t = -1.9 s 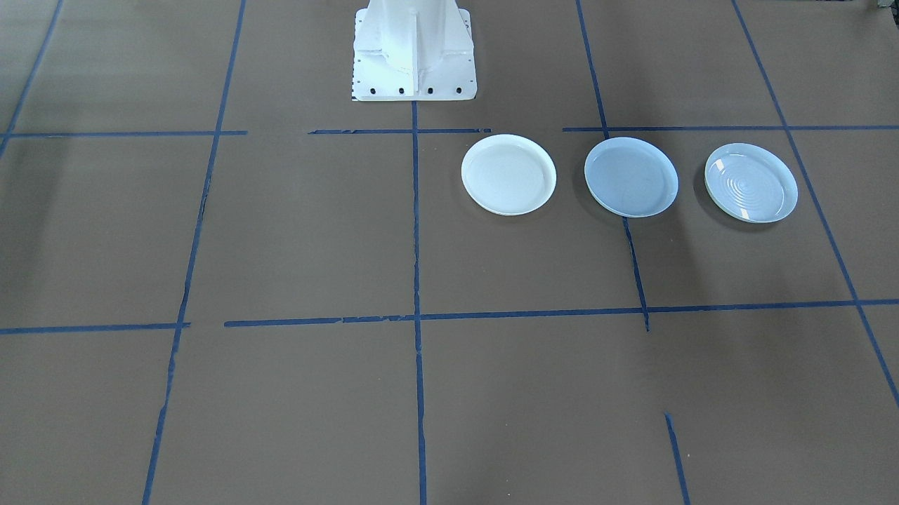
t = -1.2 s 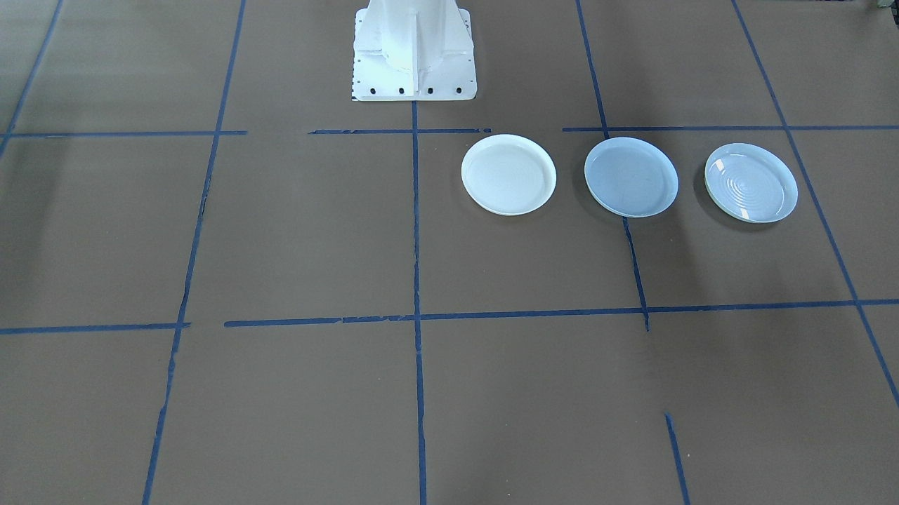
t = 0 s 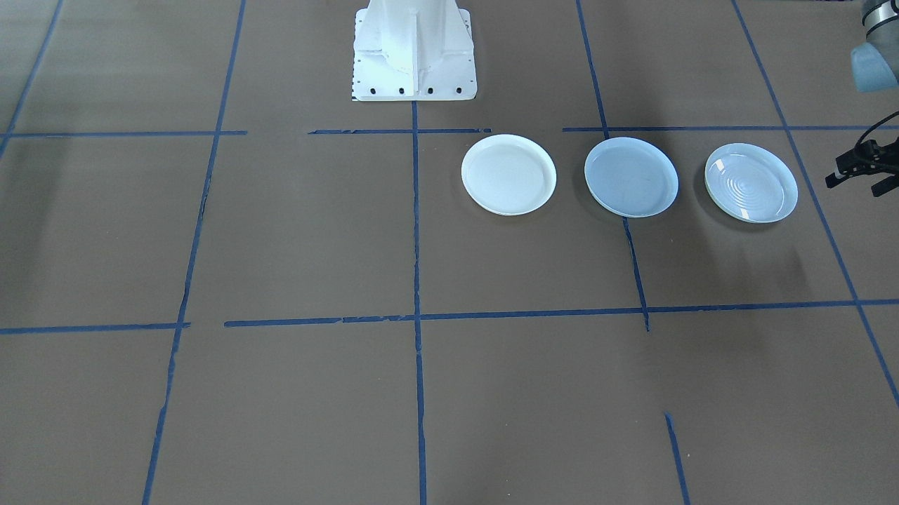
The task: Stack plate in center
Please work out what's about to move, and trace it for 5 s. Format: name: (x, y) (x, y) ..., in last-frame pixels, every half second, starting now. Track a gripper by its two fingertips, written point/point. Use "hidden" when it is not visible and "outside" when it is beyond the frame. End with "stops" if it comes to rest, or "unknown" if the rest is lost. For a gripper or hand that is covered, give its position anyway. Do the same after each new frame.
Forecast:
light blue plate: (751, 182) (751, 182) (748, 181) (745, 179) (738, 180) (727, 183) (716, 186) (692, 184) (664, 180) (637, 176) (632, 176)
black gripper: (827, 184)/(874, 194) (792, 190)/(832, 197) (785, 187)/(811, 192) (779, 183)/(792, 186) (772, 181)/(777, 182) (761, 181)/(767, 182) (751, 181)/(756, 182) (727, 178)/(733, 179) (700, 173)/(706, 176) (673, 169)/(679, 172) (647, 167)/(664, 170)

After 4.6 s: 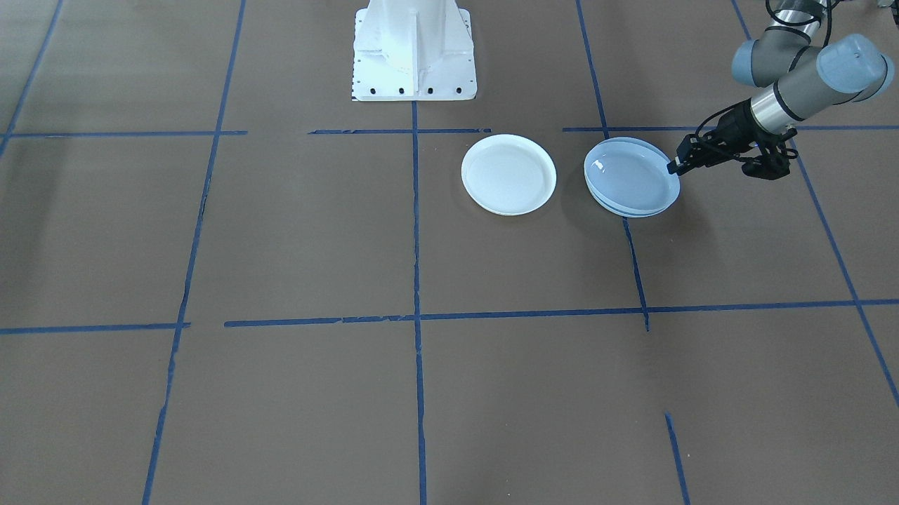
white plate: (508, 174) (508, 174) (508, 174) (508, 174) (508, 174) (508, 174) (516, 165) (525, 154) (534, 144) (595, 140) (617, 148)
black gripper: (669, 168)/(674, 171) (642, 166)/(661, 170) (615, 164)/(648, 169) (562, 160)/(595, 157) (543, 156)/(564, 154) (536, 152)/(542, 153) (548, 145)/(552, 147) (562, 138)/(566, 140) (576, 131)/(580, 133) (640, 130)/(644, 133) (662, 139)/(666, 142)

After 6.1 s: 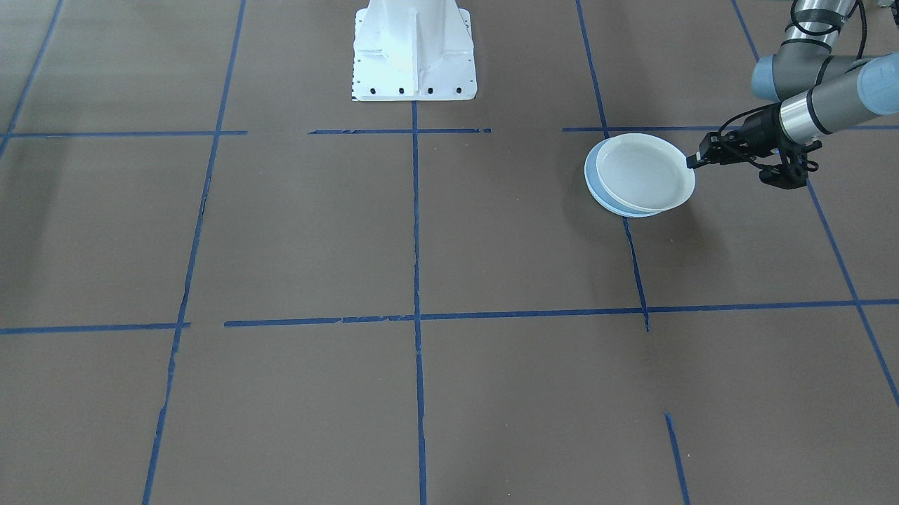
black gripper: (687, 161)/(692, 164) (692, 161)/(707, 167) (696, 160)/(722, 170) (708, 164)/(743, 178) (738, 179)/(778, 194) outside outside outside outside outside outside

